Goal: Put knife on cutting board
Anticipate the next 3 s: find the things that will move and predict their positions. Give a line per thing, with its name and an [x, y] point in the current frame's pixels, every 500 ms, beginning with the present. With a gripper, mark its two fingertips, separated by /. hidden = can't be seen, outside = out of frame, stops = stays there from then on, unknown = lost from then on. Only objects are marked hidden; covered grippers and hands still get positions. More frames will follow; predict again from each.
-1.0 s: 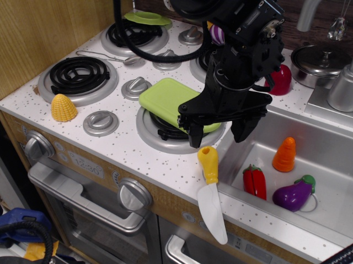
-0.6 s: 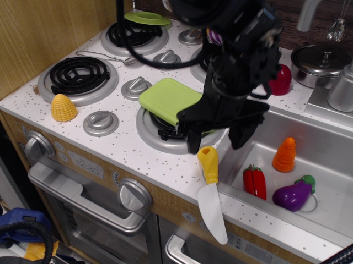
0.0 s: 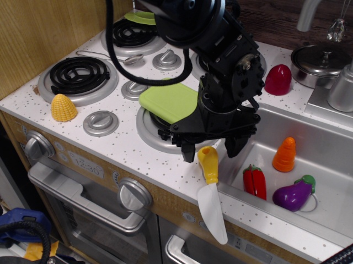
toy knife with yellow handle: [211, 195] [211, 195] [213, 195] [203, 169] [191, 128] [183, 119] [180, 111]
black robot gripper: [189, 162]/[232, 157] [191, 169]/[230, 163] [199, 174]/[225, 169] [192, 151]/[218, 146] [183, 110]/[210, 108] [177, 103]/[203, 102] [176, 97]/[200, 97]

